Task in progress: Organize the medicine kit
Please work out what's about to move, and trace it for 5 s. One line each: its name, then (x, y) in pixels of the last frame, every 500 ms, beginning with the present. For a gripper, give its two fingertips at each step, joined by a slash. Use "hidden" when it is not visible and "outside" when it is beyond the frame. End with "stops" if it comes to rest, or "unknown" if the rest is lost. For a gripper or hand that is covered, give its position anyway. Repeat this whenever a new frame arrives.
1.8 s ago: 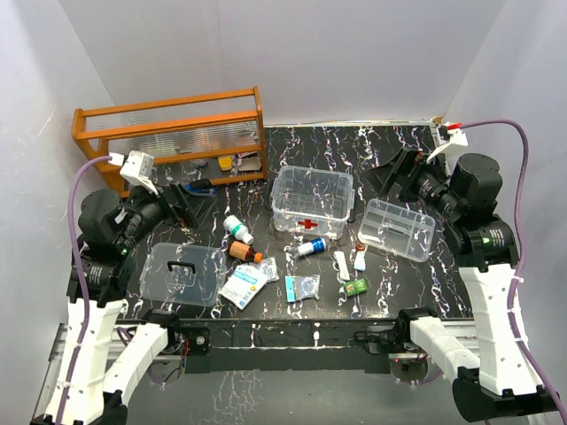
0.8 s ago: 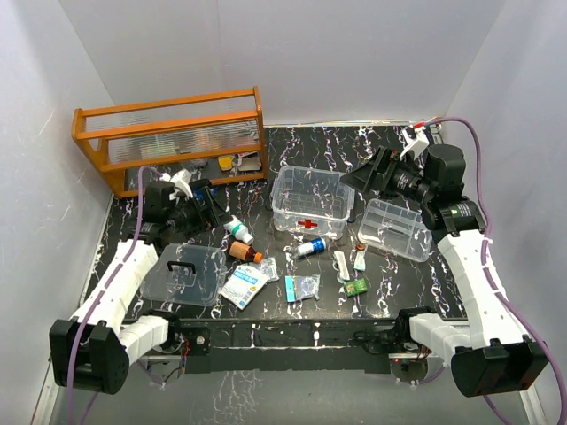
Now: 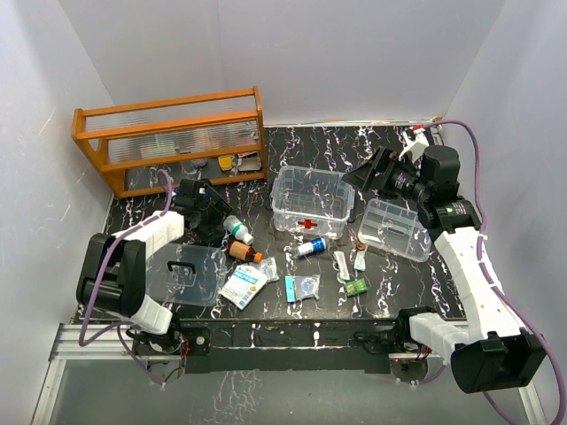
white bottle with green label: (238, 229) (238, 231) (236, 224) (241, 199) (243, 187) (243, 183) (238, 186) (256, 193) (269, 206) (267, 211) (269, 204)
robot's left gripper: (223, 231)/(236, 213) (228, 228)/(236, 218) (225, 220)/(231, 211) (231, 196)/(231, 185) (238, 185)/(233, 173) (238, 187)/(233, 175) (237, 194)/(231, 174) (224, 204)/(233, 185) (246, 215)/(257, 220) (260, 224)/(264, 228) (266, 221)/(269, 223)
robot's right gripper: (345, 176)/(363, 180) (345, 178)/(363, 182) (343, 178)/(360, 181) (300, 188)/(317, 180) (246, 201)/(264, 185) (236, 181)/(250, 174) (232, 175)/(241, 171) (259, 177)/(267, 177) (264, 196)/(270, 198) (260, 202)/(265, 205) (265, 198)/(272, 204)

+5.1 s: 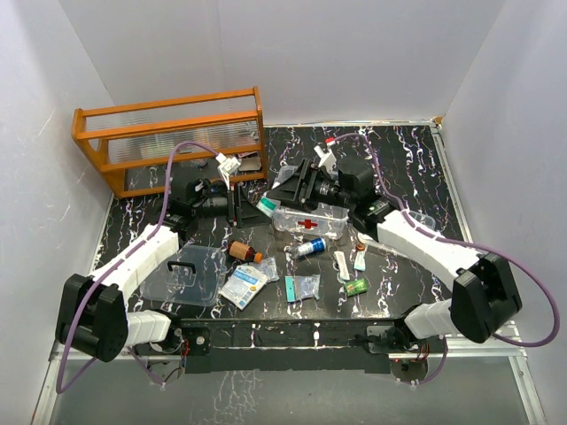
white bottle with green label: (270, 201) (271, 198) (275, 200) (301, 195) (301, 203) (292, 209) (285, 211) (282, 213) (281, 215) (284, 217) (289, 218)
robot's left gripper: (266, 217)/(269, 219) (267, 213)/(270, 215) (262, 213)/(271, 214) (234, 203)/(253, 201) (232, 207)/(250, 207) (237, 206)/(255, 207) (236, 207)/(254, 208) (235, 207)/(254, 208) (234, 212)/(253, 213) (244, 219)/(257, 234) (242, 233)/(248, 254)
robot's right gripper: (269, 194)/(276, 200) (266, 193)/(273, 197) (267, 194)/(274, 198) (307, 184)/(317, 187) (296, 202)/(306, 205) (286, 208)/(296, 212) (281, 210)/(293, 214) (282, 213)/(288, 215) (277, 211)/(289, 214) (286, 184)/(300, 187) (304, 195)/(319, 198)

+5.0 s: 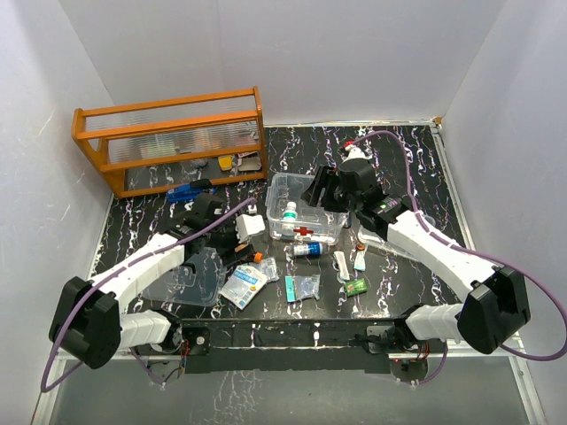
white bottle with green label: (289, 218) (294, 219) (300, 220) stops
brown bottle with orange cap: (244, 253) (245, 254) (246, 249) (253, 216) (259, 178) (265, 176) (270, 180) (278, 188) (289, 199) (291, 207) (286, 215)
robot's left gripper: (242, 233)/(247, 254) (241, 243)/(244, 260) (241, 247)/(242, 258) (246, 216)/(251, 228) (256, 186)/(264, 191) (266, 186)/(272, 192) (269, 190)/(274, 197) (243, 180)/(266, 193) (207, 189)/(237, 190) stops
robot's right gripper: (304, 195)/(320, 198) (306, 195)/(322, 198) (307, 195)/(323, 198) (306, 191)/(322, 194) (286, 179)/(298, 176) (264, 181)/(274, 178) (261, 180)/(269, 179) (269, 182)/(277, 184) (284, 190)/(295, 193) (283, 201)/(294, 204) (278, 211)/(288, 214)

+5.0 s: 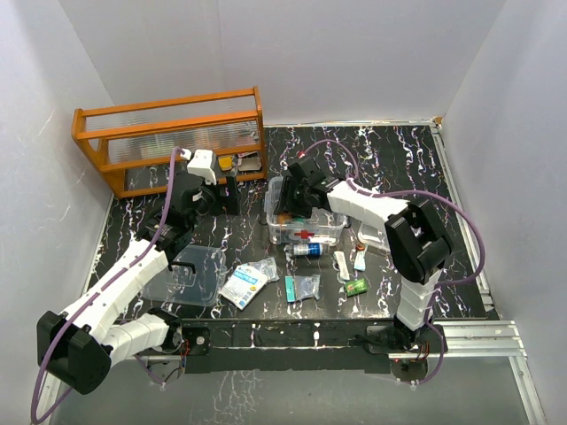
robot's left gripper: (210, 190)/(240, 193) (210, 190)/(240, 193) (210, 190)/(240, 193) (211, 191)/(241, 194) (211, 190)/(241, 193) (211, 190)/(241, 193) (211, 190)/(241, 193) (211, 192)/(241, 195) (211, 192)/(241, 195) (212, 192)/(242, 195) (225, 196)/(252, 198)
robot's right gripper: (277, 212)/(288, 215) (275, 212)/(290, 215) (275, 206)/(289, 208) (275, 215)/(285, 214) (275, 221)/(284, 219) (275, 218)/(282, 217) (277, 210)/(283, 210) (277, 204)/(284, 204) (277, 207)/(286, 208) (284, 202)/(298, 203) (294, 216)/(303, 218)

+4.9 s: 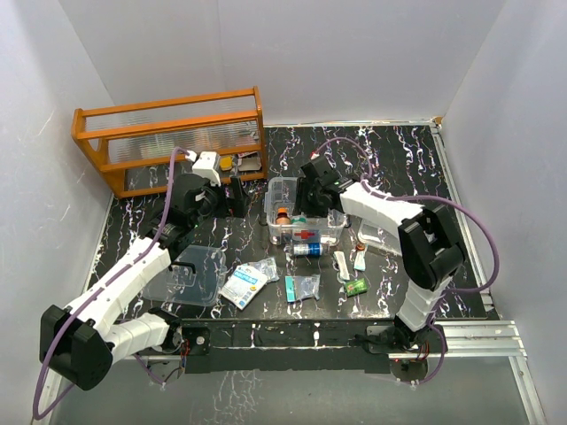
white and blue packet: (244, 286) (244, 286) (244, 286) (244, 286) (244, 286) (243, 287) (239, 290) (236, 293) (233, 293) (231, 294) (235, 281)
robot's left gripper: (222, 194)/(250, 197) (230, 199)/(256, 201) (229, 203)/(255, 205) (217, 223)/(243, 223) (194, 211)/(222, 207) (190, 213)/(218, 209) (193, 213)/(221, 209) (197, 215)/(225, 212) (193, 223)/(221, 218) stops
robot's right gripper: (295, 213)/(305, 214) (287, 219)/(294, 221) (286, 207)/(301, 209) (278, 217)/(294, 217) (270, 270)/(286, 270) (269, 277)/(284, 279) (256, 280)/(267, 281) (257, 278)/(257, 278) (240, 288)/(252, 287) (241, 290)/(251, 289) (243, 278)/(243, 278)

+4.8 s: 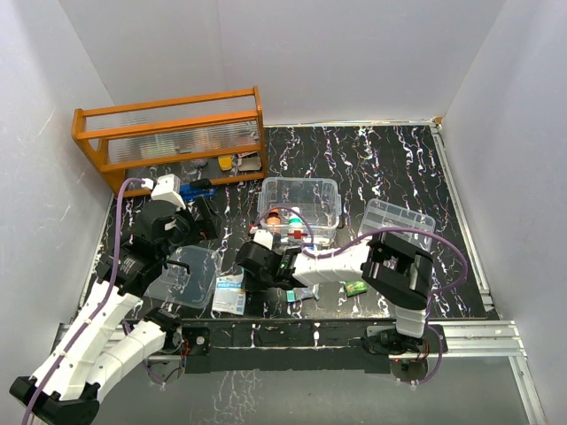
white and blue packet: (229, 294) (247, 254) (264, 215) (269, 208) (273, 209) (281, 210) (295, 213) (309, 215) (308, 215) (317, 218) (318, 221)
robot's left gripper: (192, 223)/(221, 217) (199, 223)/(227, 218) (243, 210)/(259, 211) (265, 204)/(265, 204) (268, 205)/(268, 206) (251, 189)/(262, 189) (212, 196)/(234, 195) (211, 201)/(234, 202) stops
robot's right gripper: (243, 285)/(243, 285) (249, 235)/(249, 235) (281, 195)/(281, 195) (281, 198)/(284, 195) (283, 206)/(286, 202) (285, 191)/(285, 191) (311, 192)/(311, 192) (306, 206)/(306, 206) (299, 207)/(299, 207) (313, 209)/(313, 209) (303, 220)/(310, 219)

